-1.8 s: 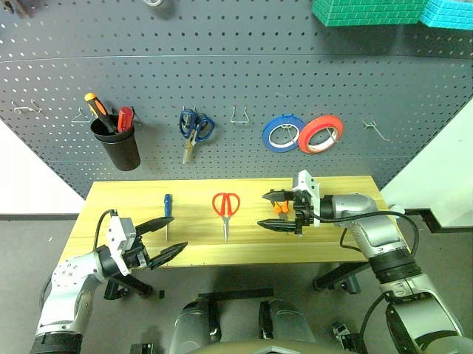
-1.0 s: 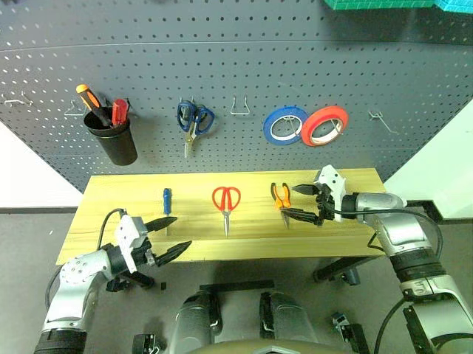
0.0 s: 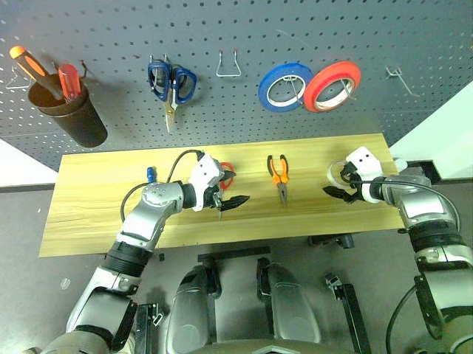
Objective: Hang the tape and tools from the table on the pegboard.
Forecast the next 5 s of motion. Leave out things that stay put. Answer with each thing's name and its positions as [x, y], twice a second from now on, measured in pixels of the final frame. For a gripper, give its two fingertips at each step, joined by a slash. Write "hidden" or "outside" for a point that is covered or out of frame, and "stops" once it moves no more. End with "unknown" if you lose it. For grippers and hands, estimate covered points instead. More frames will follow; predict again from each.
white tape roll: [341, 174] [340, 171] [340, 170] [347, 181] [376, 140] [384, 107] [367, 94] [353, 101] [353, 110] [356, 114] [376, 96]
orange-handled pliers: [279, 176] [278, 174] [278, 173] [279, 174] [271, 180] [265, 186] [263, 189] [264, 189] [269, 191] [272, 194] [277, 182]
red-handled scissors: [221, 184] [219, 182] [219, 181] [218, 181] [212, 190] [208, 197] [207, 200] [208, 200] [213, 202] [216, 203] [219, 190]
blue screwdriver: [153, 187] [150, 186] [149, 185] [149, 186] [147, 197] [145, 208] [145, 212] [146, 212] [152, 210] [156, 210] [154, 195]
left gripper: [236, 174]/[250, 197] [239, 174]/[253, 196] [236, 176]/[250, 198] [233, 184]/[245, 209] [227, 172]/[236, 200] [223, 163]/[232, 192] [218, 159]/[229, 187] [213, 164]/[224, 192] [206, 170]/[218, 196] [199, 178]/[213, 200] [203, 180]/[217, 201]
right gripper: [341, 173]/[323, 189] [333, 170]/[322, 184] [329, 173]/[327, 178] [338, 182]/[336, 187] [362, 147]/[359, 151] [368, 116]/[364, 121] [354, 103]/[350, 107] [347, 98]/[329, 112] [333, 137]/[315, 159] [309, 163]/[290, 179] [291, 164]/[274, 178]

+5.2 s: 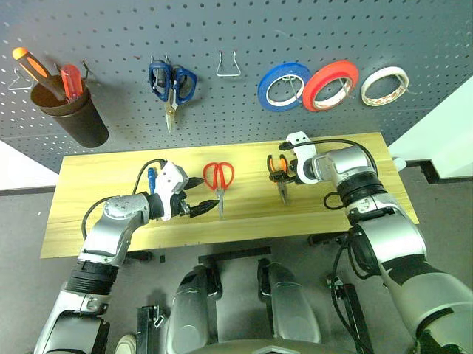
white tape roll: [385, 86] [388, 82] [391, 79] [398, 77] [382, 87] [369, 105] [361, 116] [358, 119] stops
orange-handled pliers: [279, 176] [278, 174] [277, 172] [274, 176] [253, 153] [236, 66] [222, 41] [222, 52] [225, 76] [228, 96] [231, 96]
red-handled scissors: [220, 184] [218, 181] [217, 180] [218, 179] [215, 184] [217, 194] [217, 201] [217, 202] stops
blue screwdriver: [153, 188] [151, 186] [149, 184] [148, 184] [149, 192] [152, 198] [154, 204] [155, 206] stops
left gripper: [205, 180]/[220, 201] [206, 183]/[221, 205] [202, 184]/[218, 206] [194, 179]/[209, 201] [174, 167]/[190, 190] [151, 120]/[171, 146] [135, 105]/[160, 131] [136, 108]/[161, 133] [136, 111]/[162, 135] [137, 111]/[162, 136] [148, 159]/[170, 177]
right gripper: [284, 162]/[269, 177] [280, 166]/[266, 174] [279, 172]/[270, 175] [275, 179]/[270, 184] [253, 157]/[249, 164] [235, 75]/[228, 80] [222, 48]/[212, 50] [222, 61]/[213, 63] [225, 84]/[217, 87] [244, 47]/[214, 63] [266, 103]/[250, 126]

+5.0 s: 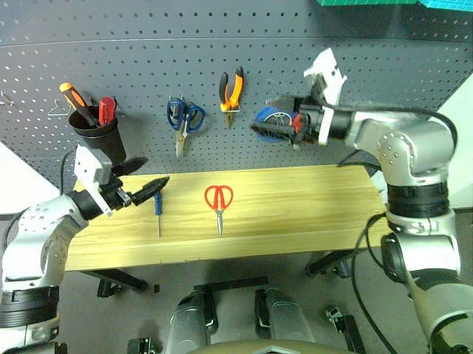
white tape roll: [359, 122] [370, 129] [384, 108] [391, 96] [390, 86] [386, 83] [387, 84] [382, 91] [377, 97] [373, 104] [378, 108]
orange-handled pliers: [231, 96] [244, 98] [242, 74] [241, 59] [233, 50] [226, 49] [227, 49] [229, 58] [231, 66] [232, 73] [239, 77]
red-handled scissors: [219, 205] [227, 205] [226, 192] [225, 185] [219, 181] [208, 182] [206, 181] [205, 167] [204, 152] [191, 134] [180, 119]
blue screwdriver: [158, 208] [167, 207] [163, 194] [160, 188] [154, 186] [150, 187] [150, 187] hidden hidden [157, 198] [163, 198]
left gripper: [148, 159]/[170, 177] [179, 188]/[201, 198] [194, 190]/[220, 193] [203, 192]/[225, 193] [210, 194]/[221, 194] [205, 196]/[209, 196] [199, 194]/[203, 195] [195, 183]/[200, 184] [192, 172]/[197, 174] [178, 154]/[184, 157] [170, 139]/[176, 141]
right gripper: [266, 103]/[250, 126] [267, 176]/[259, 202] [279, 175]/[271, 198] [285, 174]/[278, 197] [291, 172]/[284, 195] [293, 167]/[284, 191] [292, 158]/[285, 183] [295, 153]/[289, 179] [297, 147]/[293, 174] [297, 134]/[295, 162] [297, 128]/[294, 156]

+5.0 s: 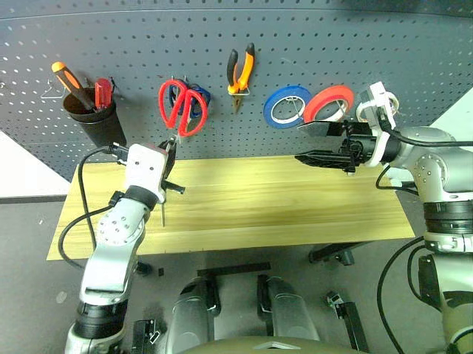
white tape roll: [378, 108] [378, 110] [377, 111] [375, 114] hidden [381, 121] [404, 111] [409, 101] [406, 94] [403, 93] [400, 100]
orange-handled pliers: [239, 77] [239, 79] [239, 80] [239, 86] [240, 90] [249, 88] [262, 69] [261, 57] [254, 50] [251, 51] [252, 59]
red-handled scissors: [180, 119] [188, 115] [184, 119] [189, 122] [191, 123] [198, 119] [204, 103] [199, 94] [190, 91] [187, 91] [190, 97]
blue screwdriver: [163, 198] [163, 198] hidden hidden [166, 204] [170, 199] [172, 187] [170, 182] [167, 182] [160, 188] [148, 182]
left gripper: [170, 139]/[176, 141] [177, 136]/[183, 137] [181, 138]/[187, 139] [162, 128]/[197, 139] [153, 140]/[190, 150] [130, 184]/[165, 187] [140, 182]/[171, 183] [154, 180]/[175, 181] [161, 179]/[172, 180] [156, 183]/[164, 183] [145, 177]/[154, 178]
right gripper: [297, 128]/[294, 156] [300, 116]/[298, 145] [300, 113]/[297, 142] [300, 105]/[298, 135] [292, 115]/[290, 145] [263, 158]/[262, 186] [256, 161]/[254, 186] [260, 162]/[257, 187] [267, 162]/[263, 188] [270, 157]/[267, 183] [271, 142]/[270, 168]

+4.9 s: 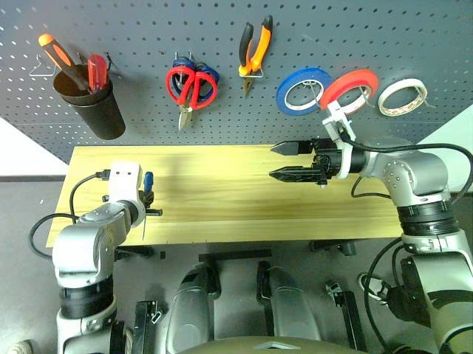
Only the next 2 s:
white tape roll: [403, 97] [388, 110] [382, 115] hidden hidden
orange-handled pliers: [253, 55] [248, 76] [248, 82] [247, 88] [246, 89]
red-handled scissors: [190, 94] [191, 110] [194, 114] [195, 119] [194, 120]
blue screwdriver: [147, 197] [151, 124] [100, 26] [74, 38] [100, 98]
left gripper: [145, 191]/[152, 192] [148, 122]/[159, 123] [89, 9]/[108, 10] [67, 39]/[83, 38] [68, 61]/[103, 63]
right gripper: [270, 149]/[268, 174] [277, 114]/[277, 143] [276, 104]/[275, 134] [282, 101]/[278, 131] [285, 103]/[279, 133]

